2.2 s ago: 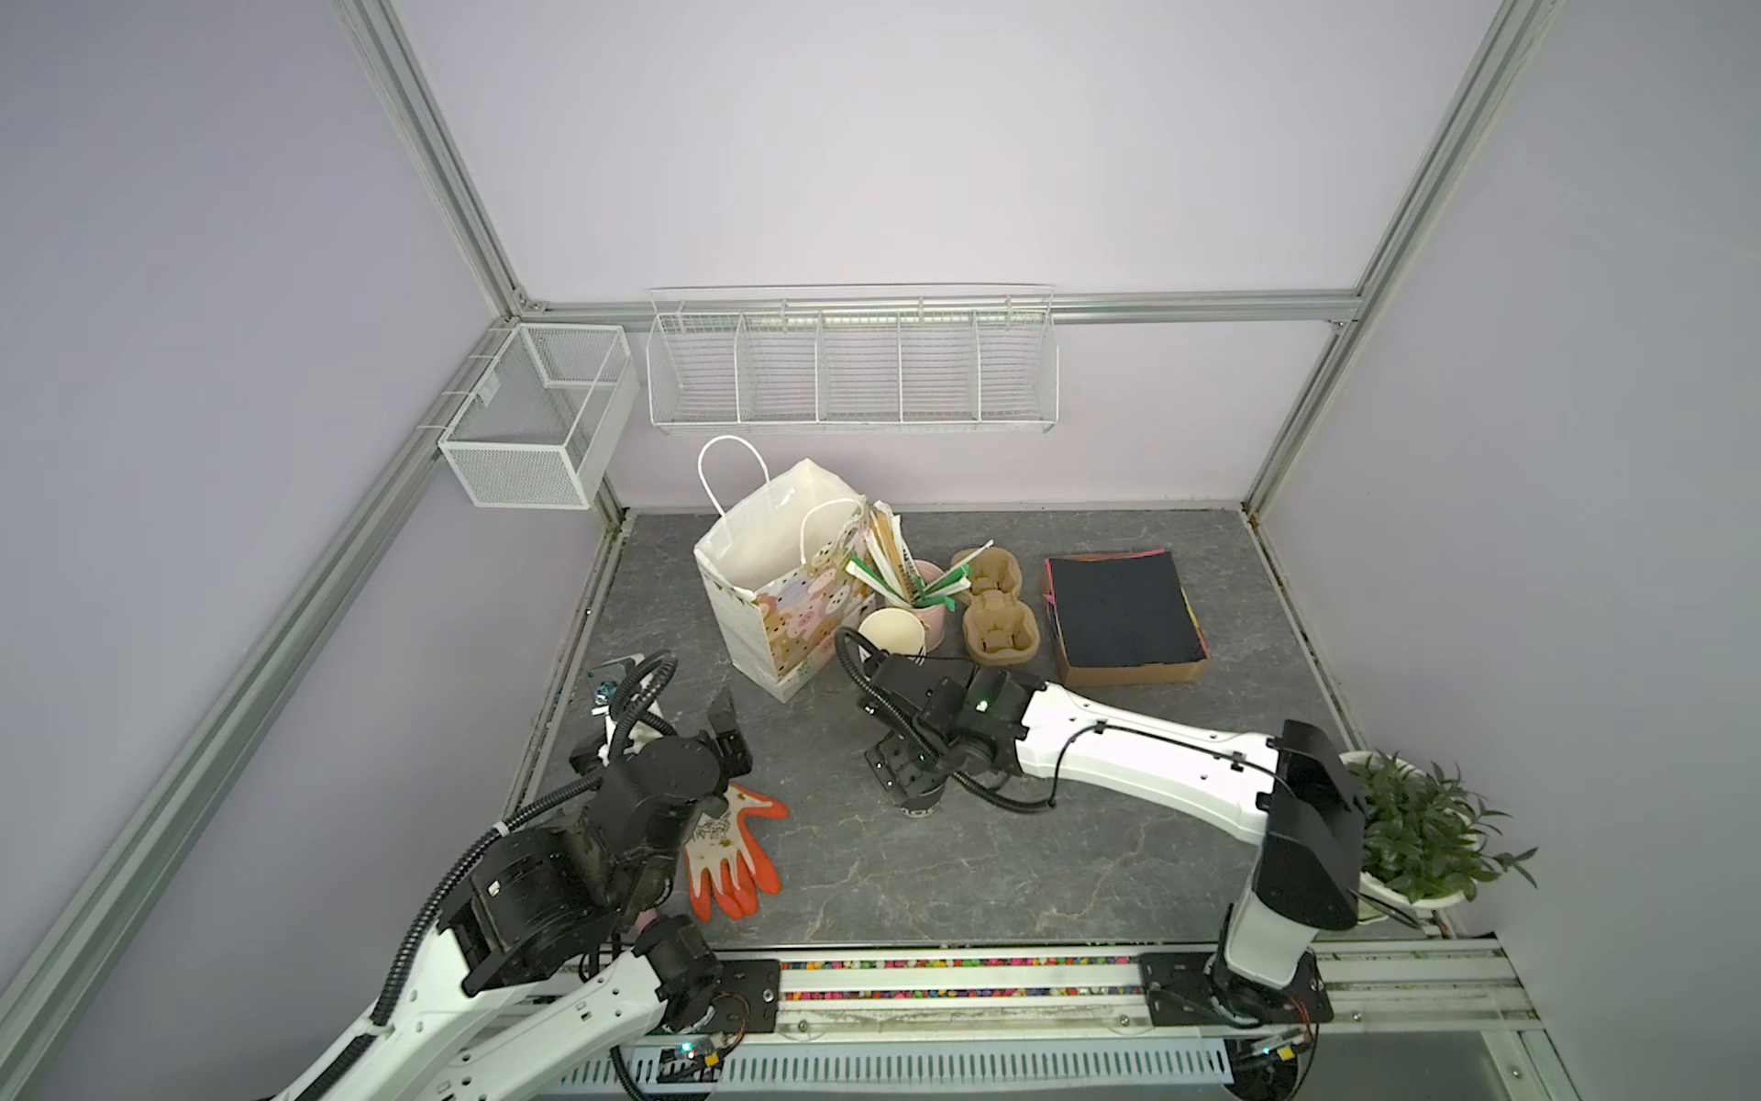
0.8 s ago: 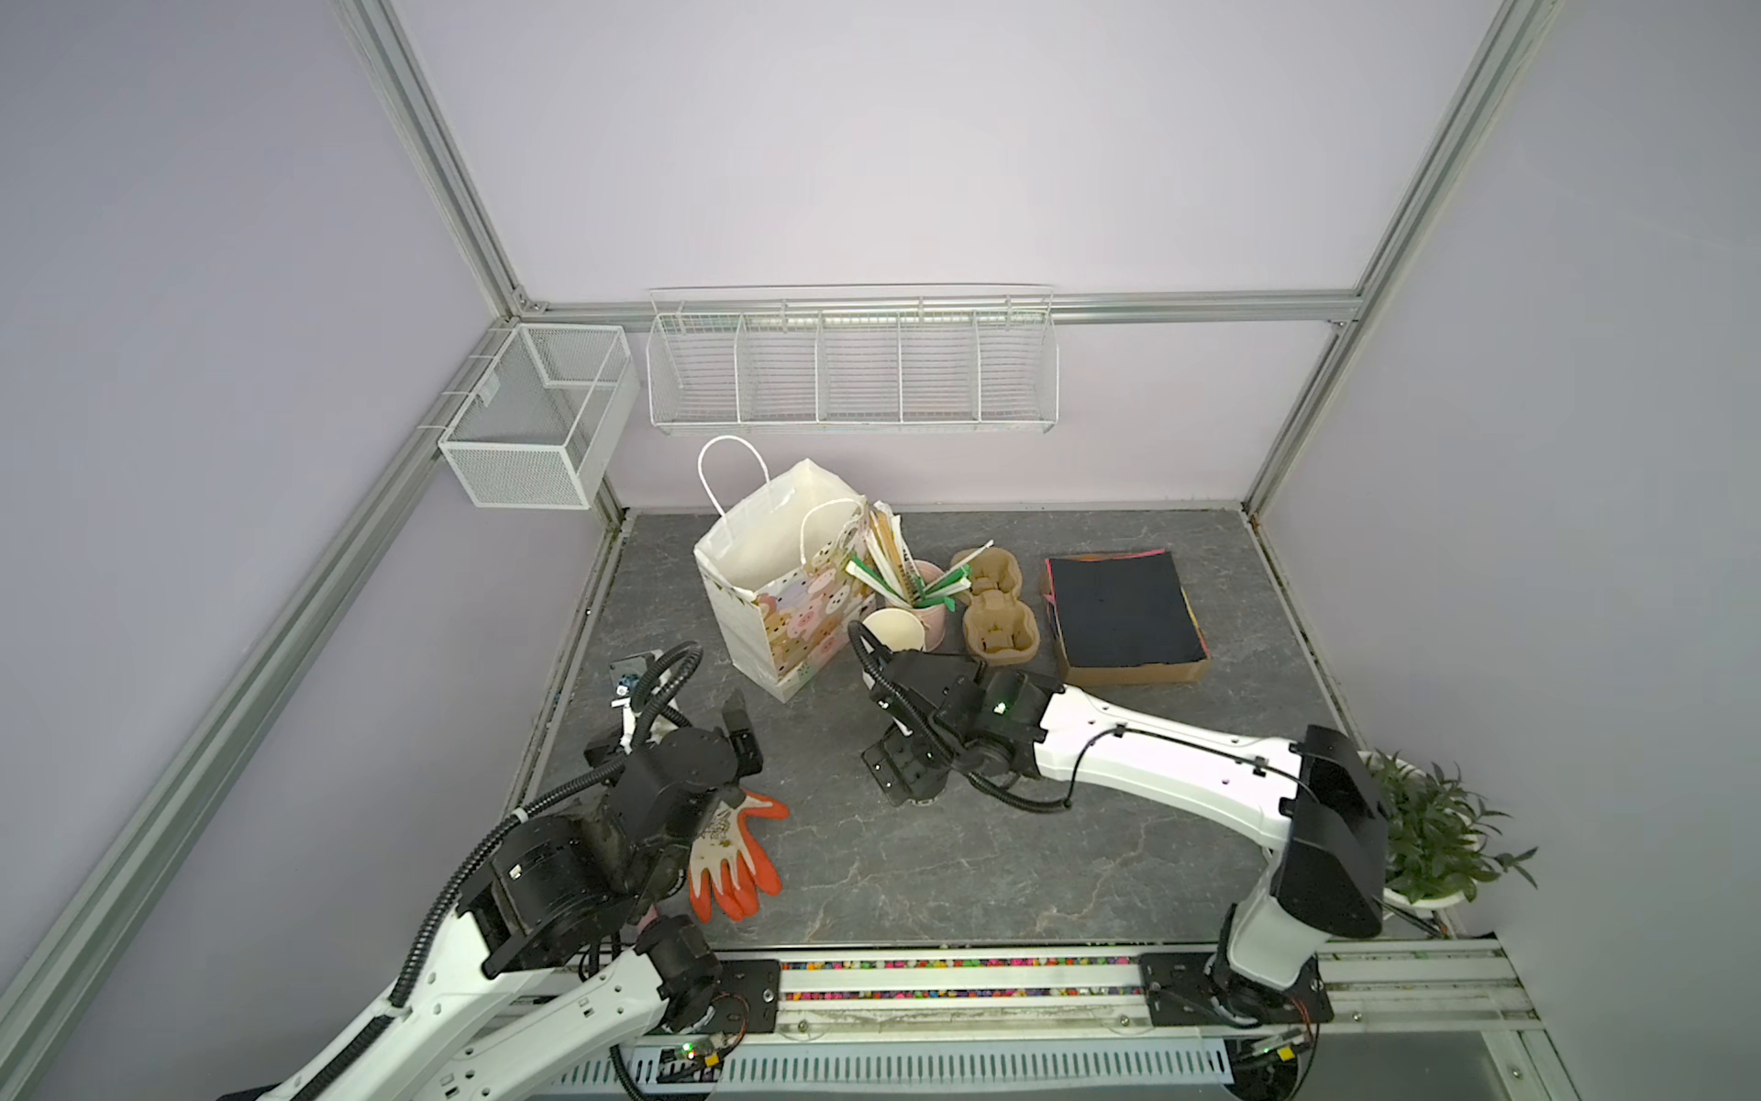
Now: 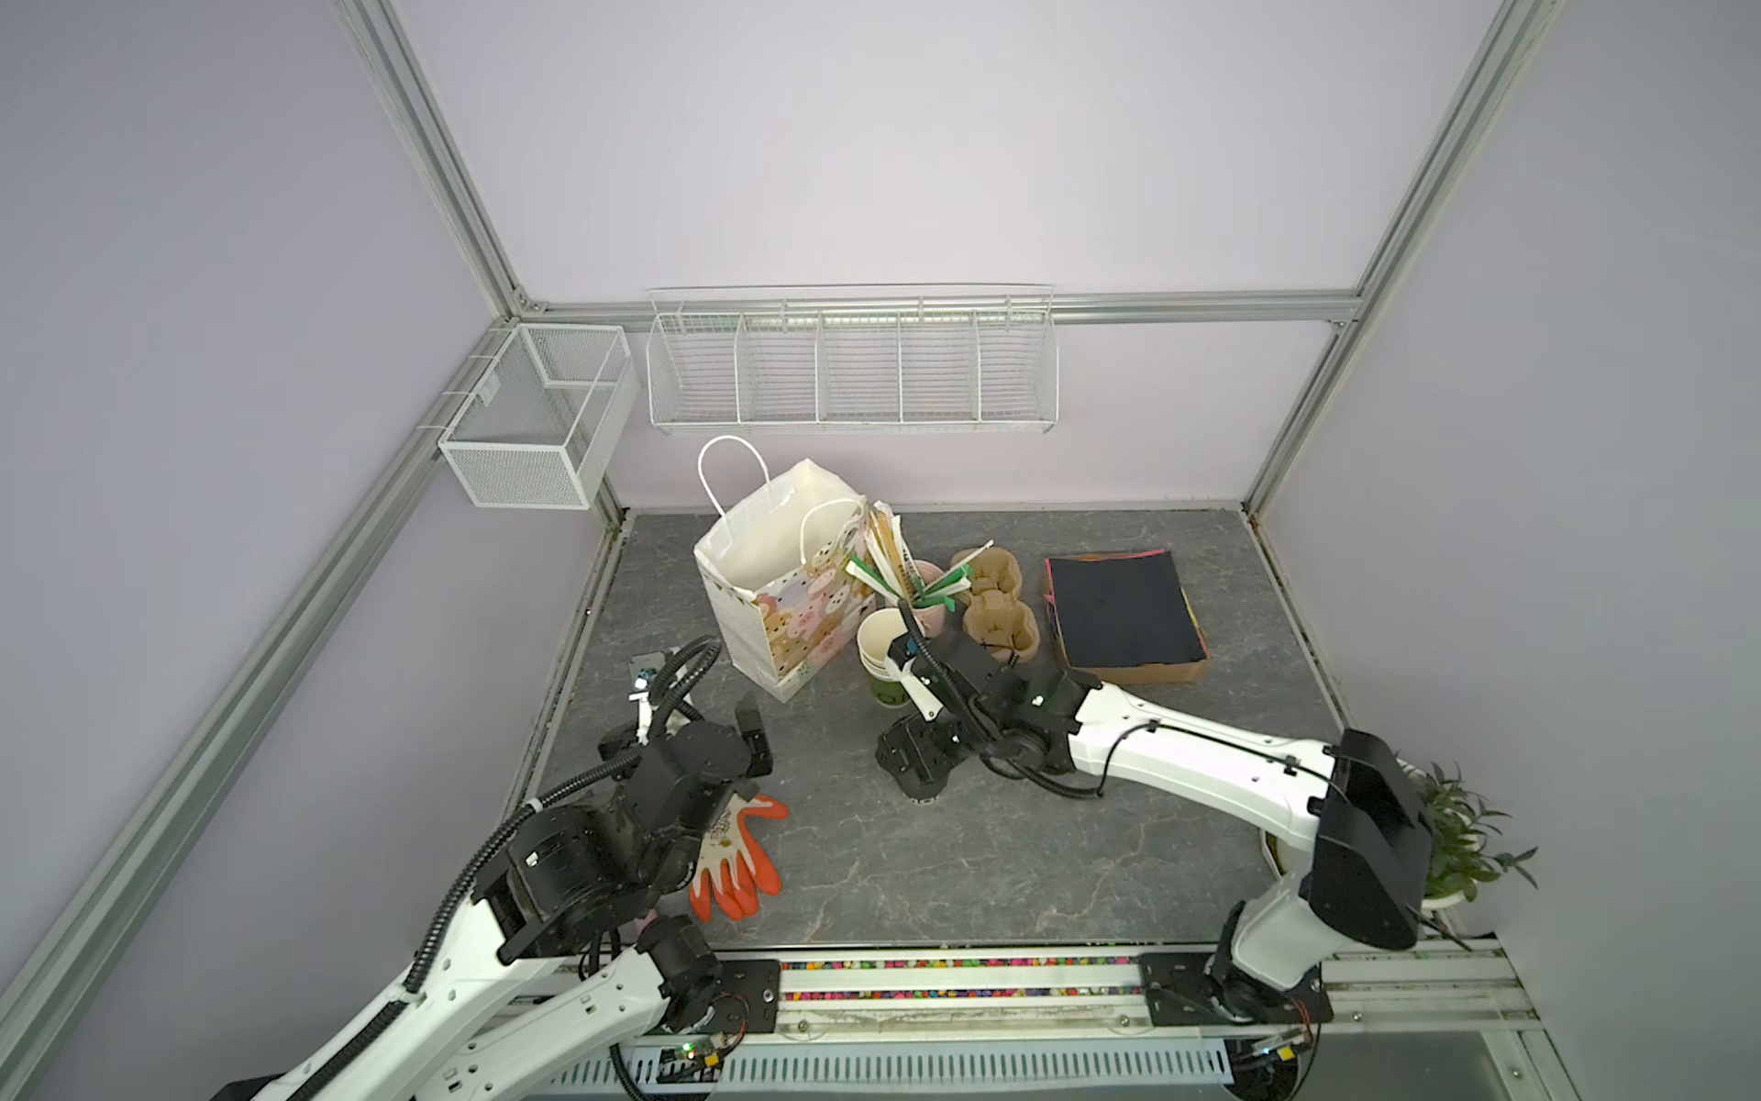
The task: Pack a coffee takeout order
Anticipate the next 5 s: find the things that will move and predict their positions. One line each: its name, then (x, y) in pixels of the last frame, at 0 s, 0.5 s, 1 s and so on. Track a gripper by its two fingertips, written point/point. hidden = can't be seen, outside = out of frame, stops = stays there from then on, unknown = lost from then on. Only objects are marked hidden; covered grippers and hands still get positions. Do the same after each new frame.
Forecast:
robot's left gripper: (658, 716)/(751, 700) (664, 716)/(756, 701) (679, 715)/(770, 704) (772, 710)/(855, 716) (829, 703)/(908, 713) (837, 703)/(912, 712) (837, 712)/(911, 718) (845, 714)/(916, 713) stops
robot's right gripper: (878, 759)/(934, 724) (871, 747)/(926, 714) (891, 710)/(944, 684) (953, 723)/(1008, 713) (951, 722)/(1004, 722) (953, 731)/(1005, 734) (951, 729)/(1002, 733) (952, 725)/(1003, 731) (951, 734)/(1004, 737) (949, 733)/(1002, 734) (946, 750)/(999, 751)

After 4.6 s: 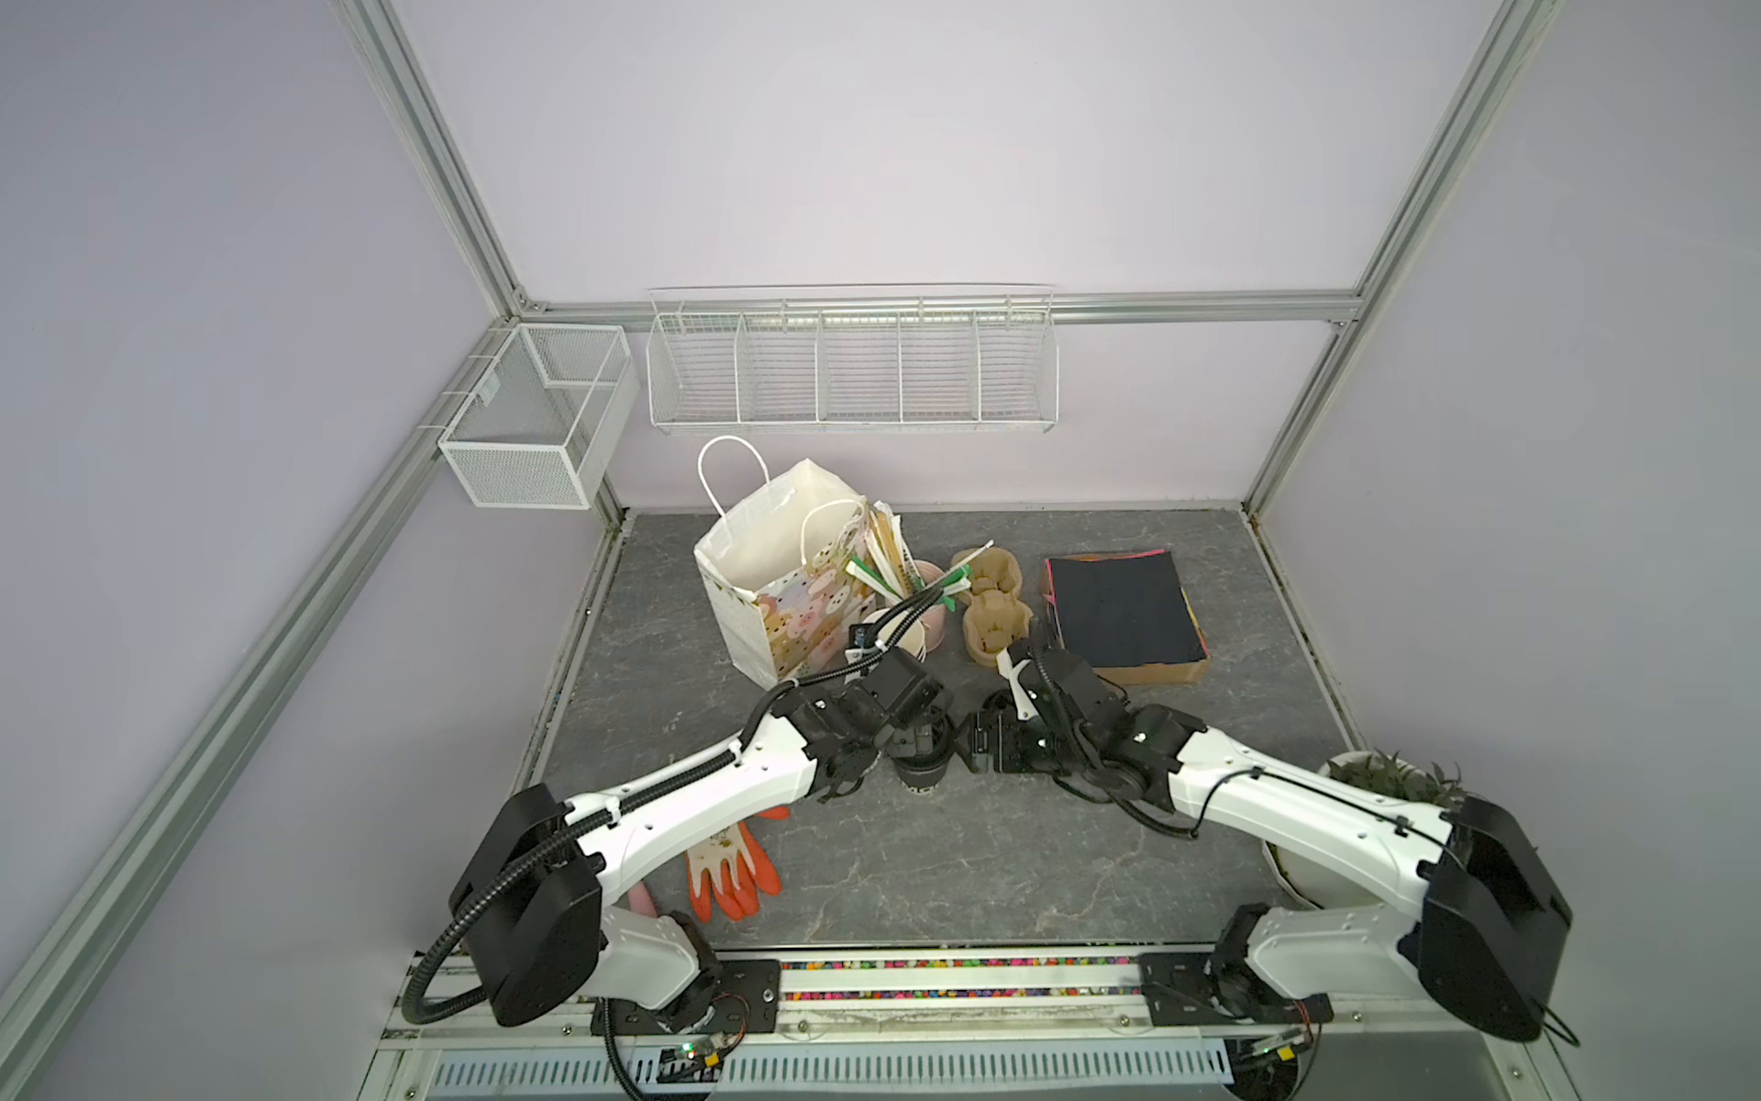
robot's right gripper: (951, 741)/(1004, 741) (944, 750)/(997, 750) (936, 756)/(989, 755) (929, 756)/(983, 759) (928, 757)/(982, 762) (921, 759)/(974, 769) (942, 746)/(1001, 753) (949, 740)/(1008, 743) (947, 738)/(1007, 740) stops

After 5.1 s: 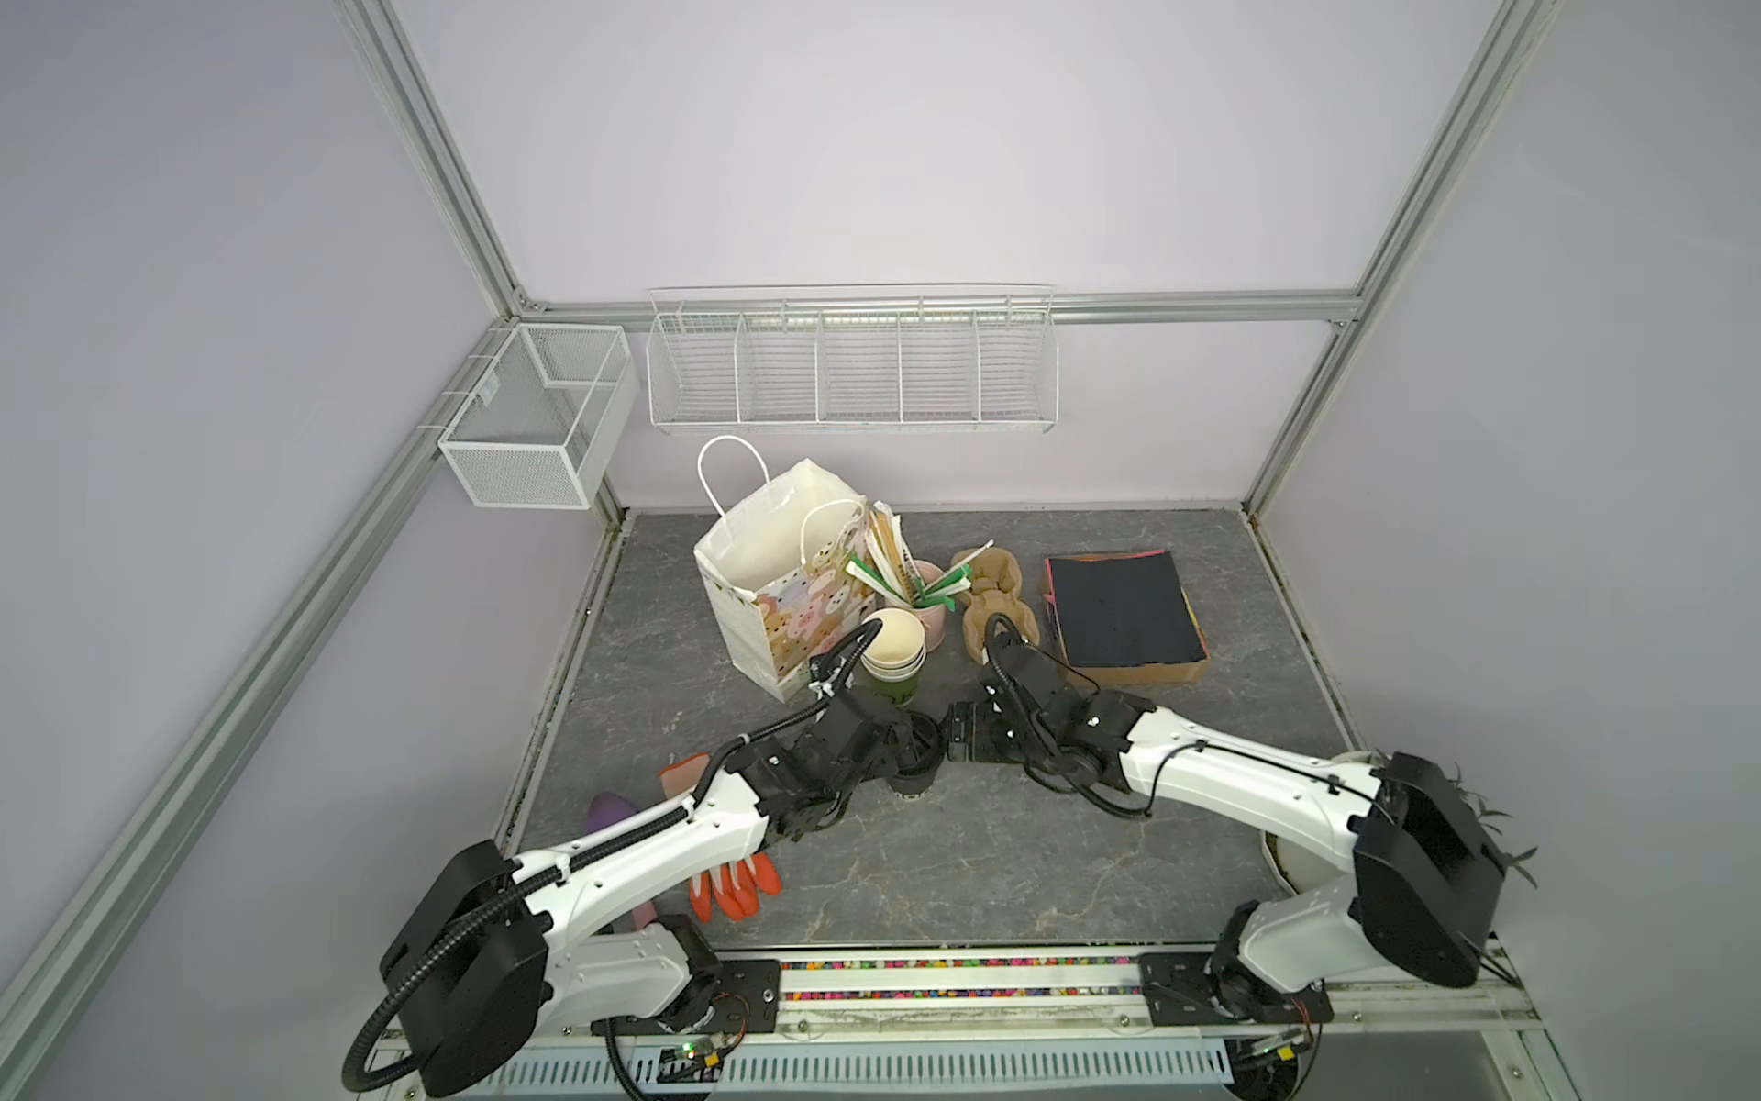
black lidded coffee cup: (914, 754) (903, 767) (891, 779) stops
robot's left gripper: (841, 746)/(905, 730) (833, 748)/(900, 735) (813, 762)/(883, 751) (799, 739)/(875, 729) (775, 803)/(842, 782) (803, 832)/(864, 807) (818, 823)/(874, 794) (794, 834)/(848, 800) (800, 831)/(853, 798) (809, 832)/(860, 798) (820, 826)/(865, 794)
robot's right gripper: (941, 730)/(998, 733) (923, 724)/(981, 721) (918, 738)/(975, 733) (909, 745)/(965, 736) (881, 768)/(934, 749) (879, 772)/(932, 752) (878, 771)/(932, 751) (876, 772)/(930, 752) (873, 769)/(927, 751) (882, 774)/(936, 757) (886, 771)/(941, 756)

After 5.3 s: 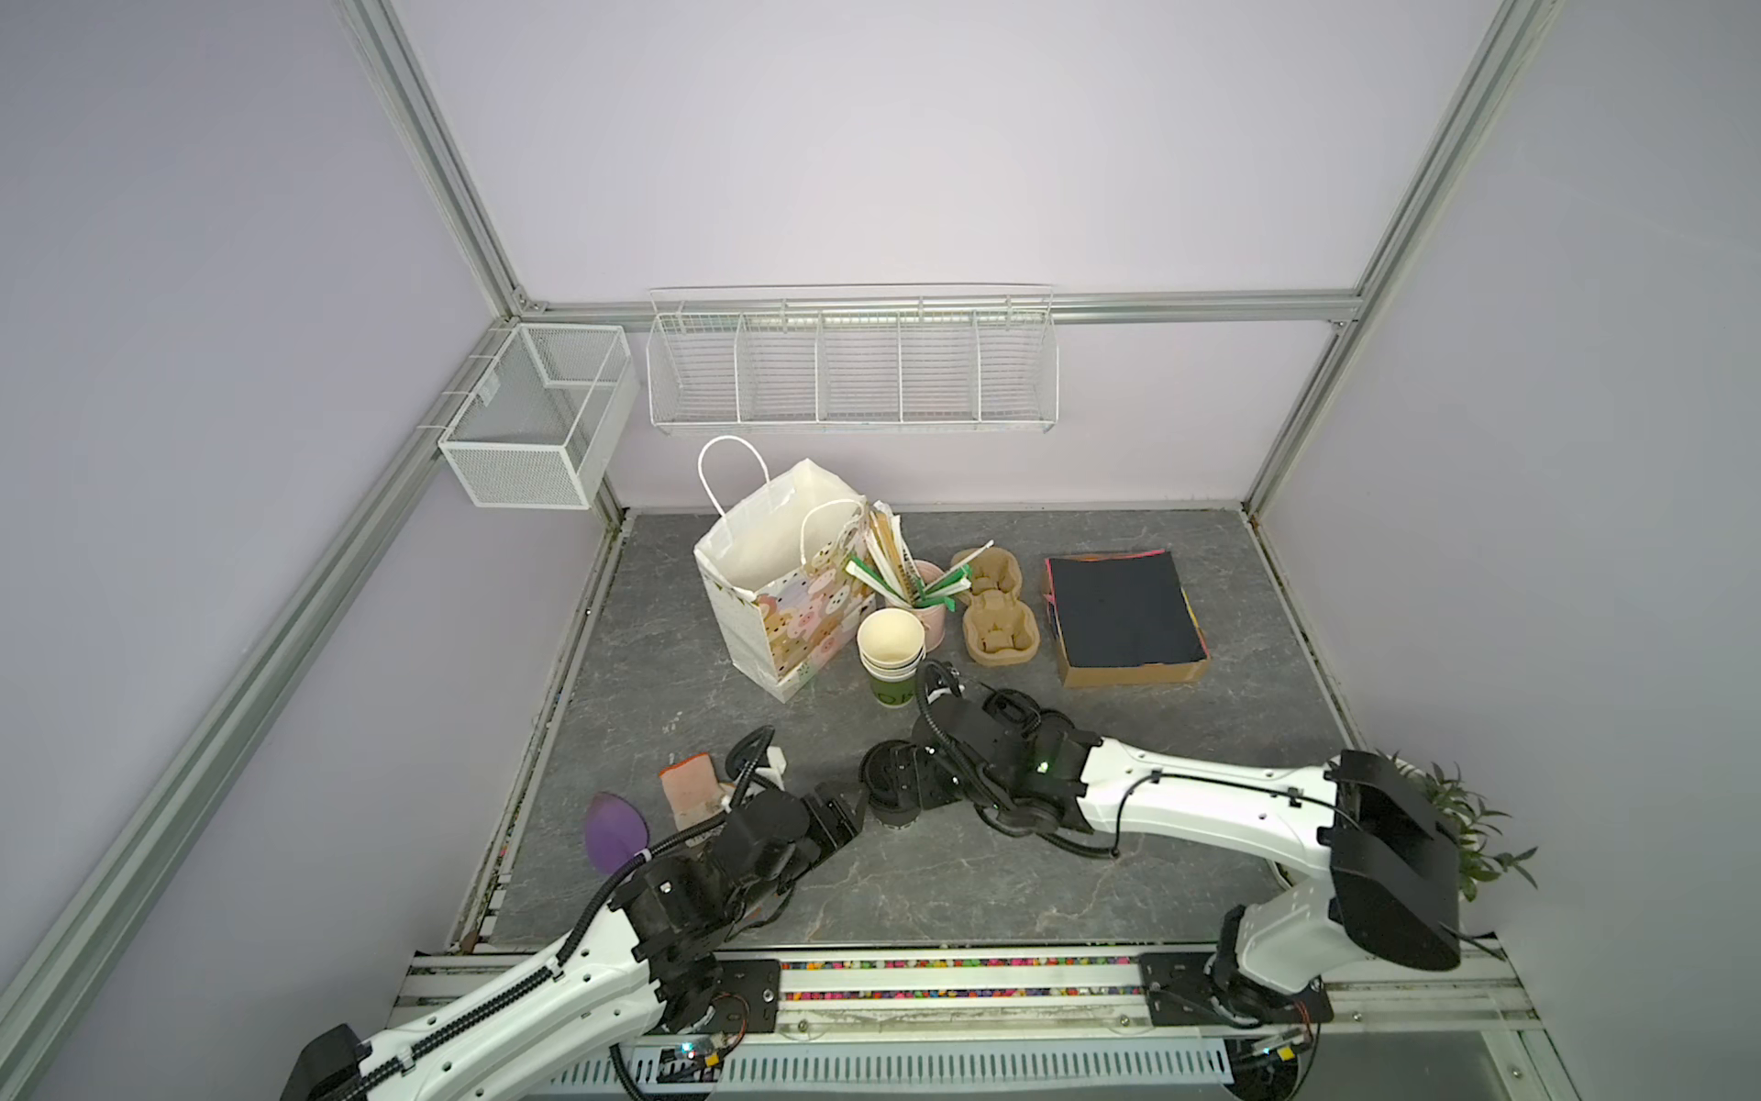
robot's left gripper: (825, 828)/(864, 797) (837, 821)/(866, 793) (839, 818)/(864, 793) (798, 813)/(845, 785) (765, 778)/(823, 756) (722, 757)/(790, 735) (657, 720)/(742, 699) (642, 721)/(728, 697) stops

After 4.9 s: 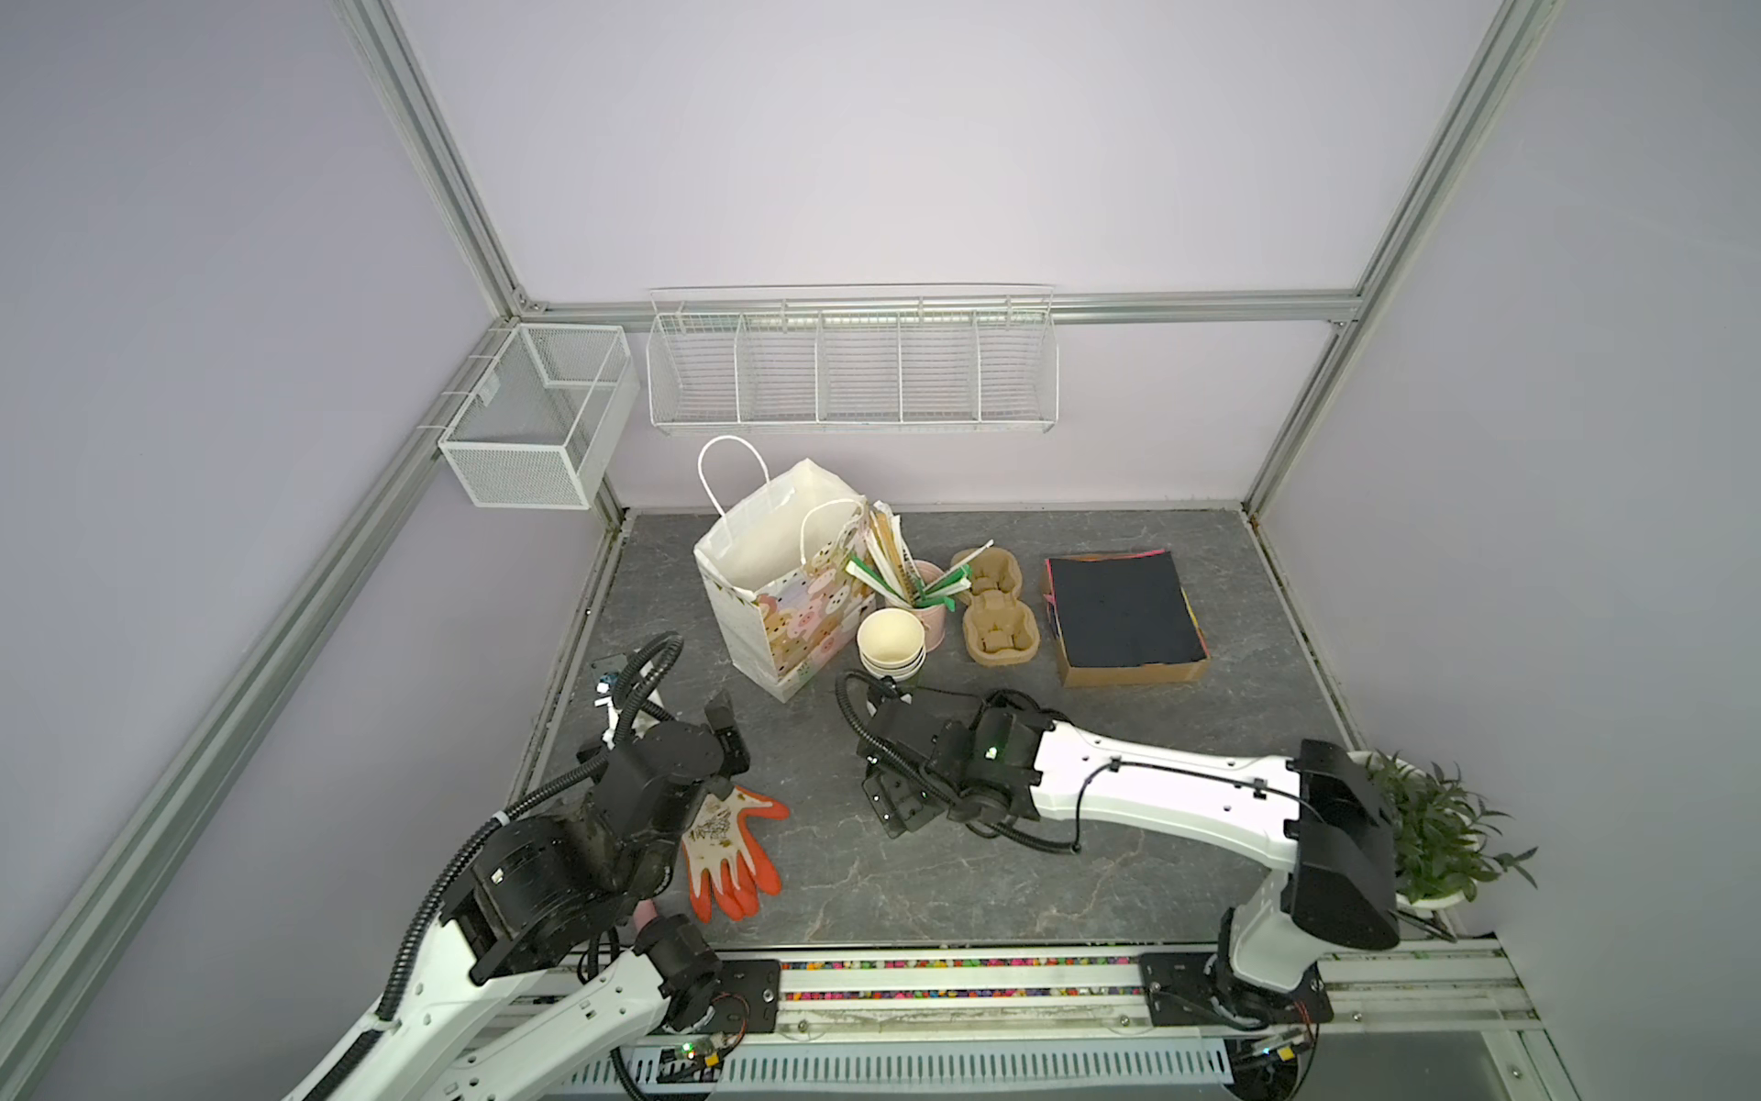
black lidded coffee cup: (903, 790) (901, 788) (914, 782) (1016, 757) (1140, 724) (1169, 702) (1153, 691) (1147, 674) stops
robot's right gripper: (878, 796)/(936, 758) (872, 792)/(923, 758) (879, 783)/(929, 751) (992, 744)/(1050, 723) (1147, 707)/(1211, 716) (1156, 673)/(1214, 689) (1140, 663)/(1193, 678) (1135, 635)/(1186, 651) (1123, 634)/(1186, 655) (1114, 630)/(1181, 650) (1040, 752)/(1103, 758)

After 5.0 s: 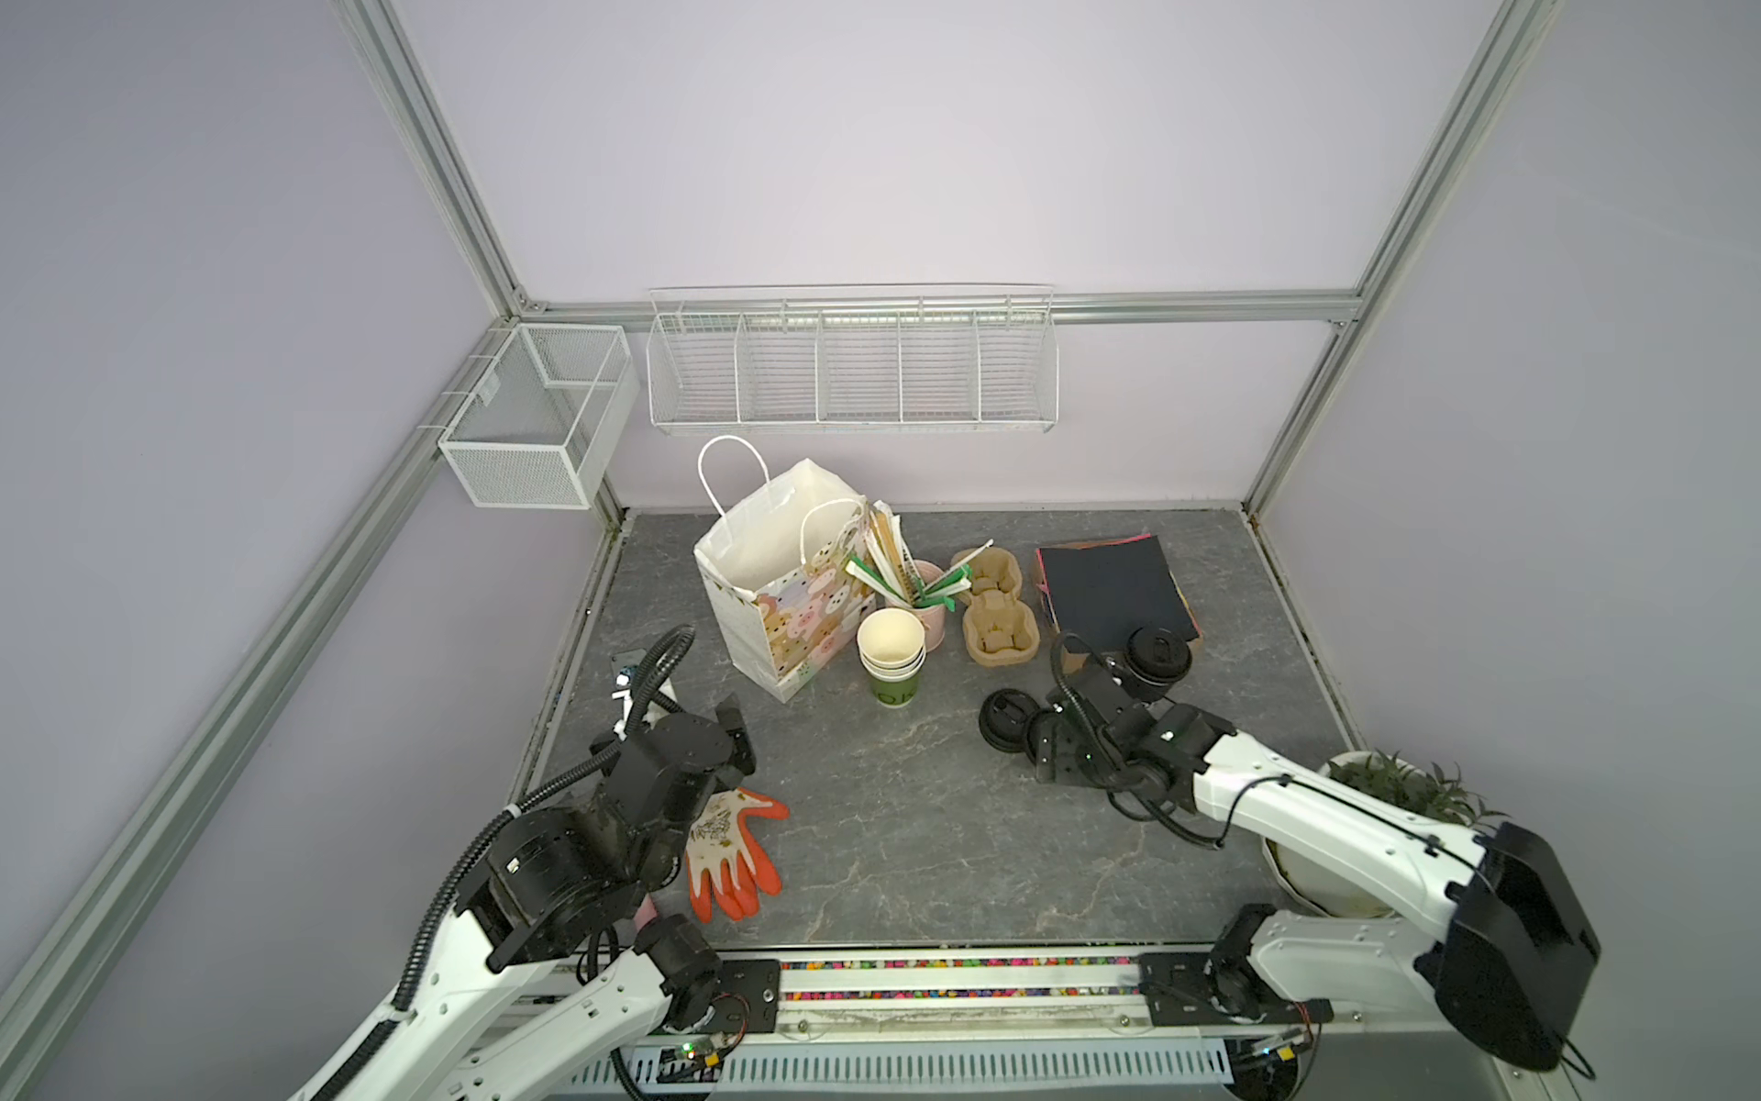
black cup lid: (1010, 718) (1007, 712) (1004, 705) (1003, 692) (1002, 679) stops
black cup lid: (1051, 740) (1045, 730) (1038, 718) (1031, 701) (1023, 684) stops
robot's right gripper: (1040, 752)/(1103, 759) (994, 756)/(1051, 758) (983, 714)/(1035, 716) (984, 695)/(1040, 696) (983, 630)/(1038, 628) (984, 588)/(1025, 587) (969, 573)/(1004, 571) stops

